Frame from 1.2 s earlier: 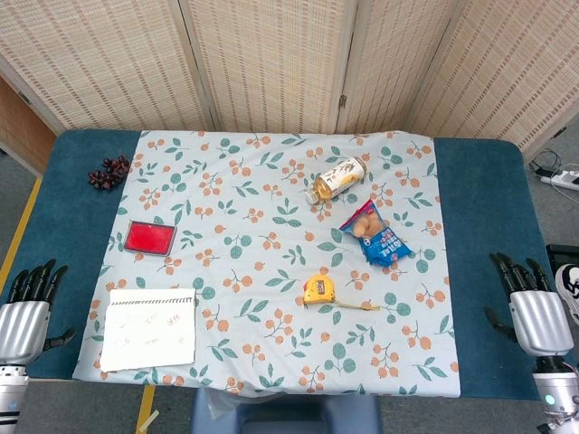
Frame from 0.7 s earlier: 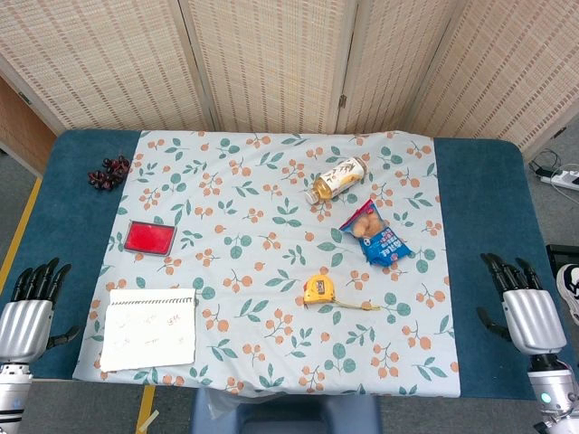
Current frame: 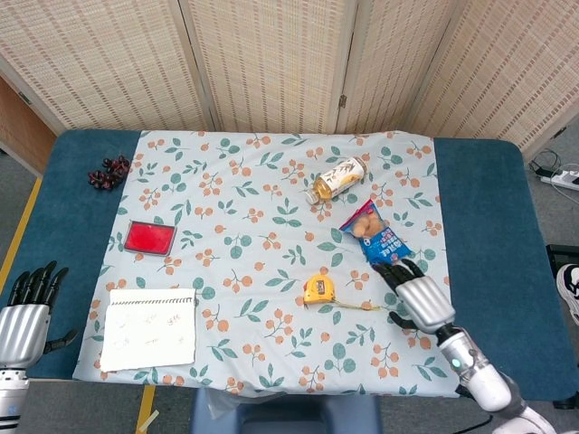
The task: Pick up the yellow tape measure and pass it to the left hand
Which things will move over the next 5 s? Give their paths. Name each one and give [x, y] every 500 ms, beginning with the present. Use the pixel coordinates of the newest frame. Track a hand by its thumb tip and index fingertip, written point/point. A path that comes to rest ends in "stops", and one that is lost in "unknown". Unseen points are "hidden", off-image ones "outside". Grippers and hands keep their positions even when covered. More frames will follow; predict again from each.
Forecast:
yellow tape measure: [318, 290] [318, 290] [318, 290] [316, 290] [299, 276] [268, 264] [251, 262] [249, 263] [250, 264] [252, 262] [253, 260]
left robot hand: [76, 332]/[67, 269] [76, 334]/[68, 270] [76, 336]/[68, 271] [76, 333]/[68, 269] [133, 300]/[127, 236] [205, 291]/[209, 226] [241, 284]/[250, 220] [243, 278]/[252, 217] [240, 276]/[249, 218] [239, 268]/[249, 230] [234, 261]/[242, 247]
right robot hand: [391, 314]/[373, 266] [347, 307]/[325, 266] [329, 305]/[309, 269] [323, 303]/[306, 273] [304, 291]/[291, 261] [271, 281]/[262, 246] [252, 279]/[246, 243] [250, 280]/[244, 244] [251, 281]/[245, 245] [252, 279]/[246, 244] [253, 276]/[248, 241]

